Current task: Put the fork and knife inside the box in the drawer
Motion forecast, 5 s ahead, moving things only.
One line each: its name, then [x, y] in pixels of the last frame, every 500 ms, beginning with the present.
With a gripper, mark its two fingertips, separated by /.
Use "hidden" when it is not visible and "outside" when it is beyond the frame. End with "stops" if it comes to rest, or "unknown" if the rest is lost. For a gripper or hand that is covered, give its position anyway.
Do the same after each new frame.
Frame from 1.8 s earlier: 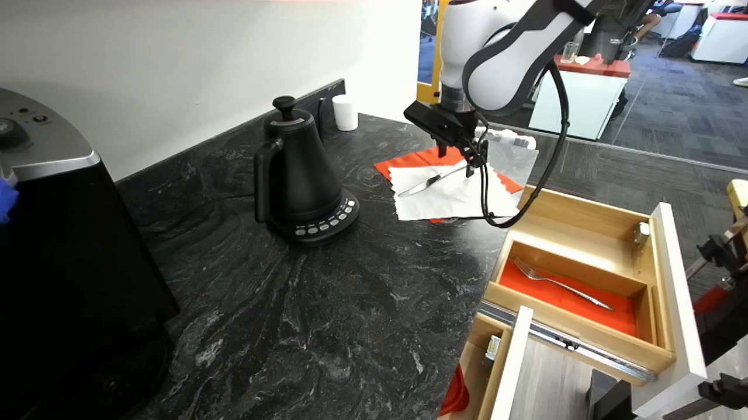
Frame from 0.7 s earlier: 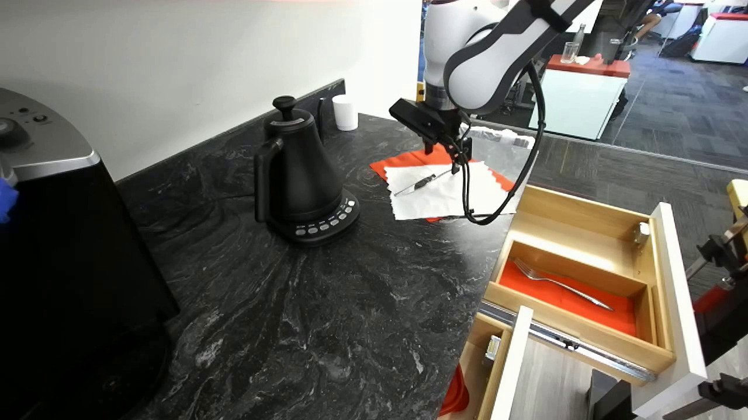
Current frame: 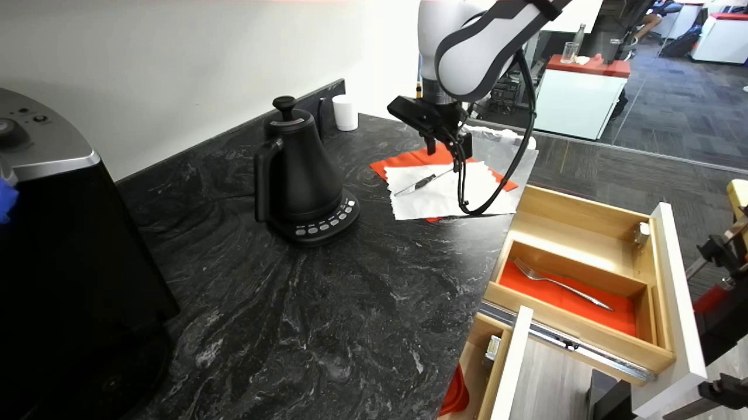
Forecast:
gripper: [457, 170]/[433, 154] [450, 173]/[432, 161] [446, 170]/[435, 162] [451, 172]/[429, 158] [450, 173]/[428, 157] [450, 175]/[433, 163] [456, 176]/[441, 166] [465, 177]/[442, 161] [465, 177]/[442, 160] [463, 177]/[444, 164] [457, 175]/[450, 170]

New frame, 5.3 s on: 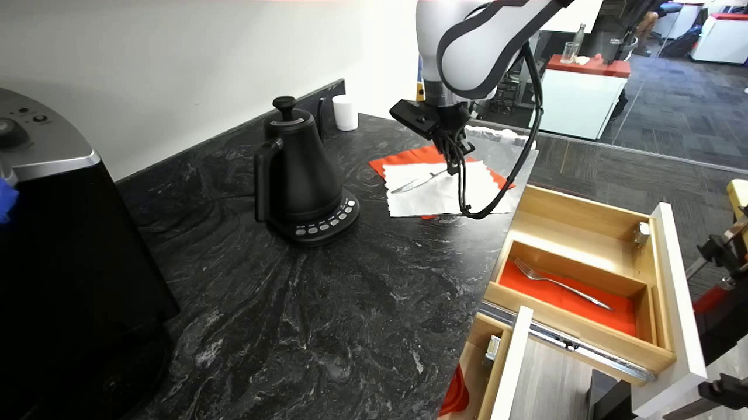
gripper: [454, 173]/[453, 172] [459, 176]/[448, 168] [463, 173]/[442, 158] [464, 175]/[441, 159] [462, 179]/[437, 164] [464, 177]/[438, 162] [464, 176]/[438, 162] [459, 179]/[435, 164] [449, 173]/[435, 164] [456, 177]/[432, 162] [453, 175]/[429, 160]

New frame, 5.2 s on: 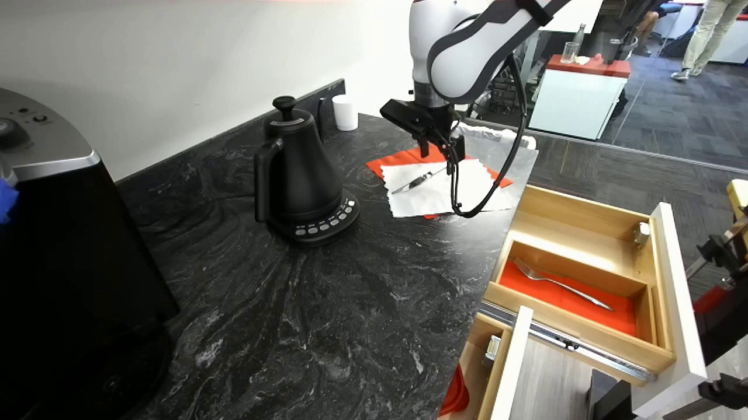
silver table knife: [428, 177] [426, 175] [424, 173] [422, 170] [424, 162] [430, 155] [461, 152] [493, 158] [499, 161] [505, 164] [516, 169]
gripper: [450, 172]/[426, 157] [445, 171]/[429, 161] [438, 167]/[434, 165] [437, 166]/[433, 164] [432, 153]/[429, 151] [444, 155]/[442, 152] [472, 154]/[469, 151] [506, 159]/[503, 156] [516, 163]/[513, 160] [516, 163]/[513, 161] [523, 170]/[520, 167]

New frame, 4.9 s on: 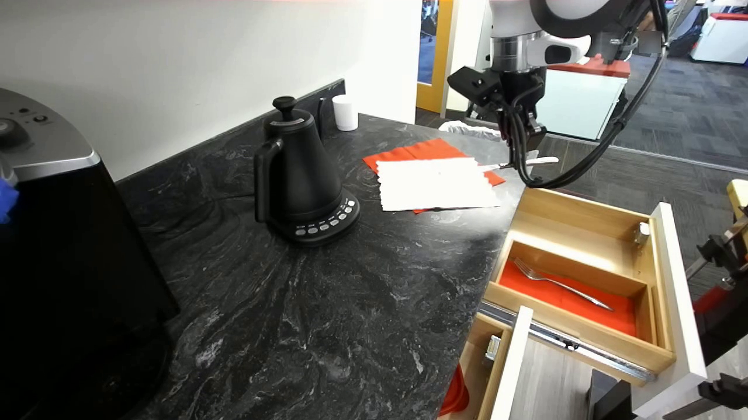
silver table knife: [510, 166] [535, 178] [562, 190] [578, 202] [594, 214] [607, 231] [606, 240] [598, 253] [588, 272] [573, 295] [566, 303]
gripper: [518, 167]/[515, 164] [547, 180]/[543, 177] [580, 191]/[577, 188] [600, 203]/[597, 200] [610, 214]/[608, 212] [625, 236]/[624, 232] [620, 241]/[619, 238] [620, 251]/[619, 248] [618, 255]/[617, 251] [617, 260]/[612, 248] [624, 246]/[616, 226]

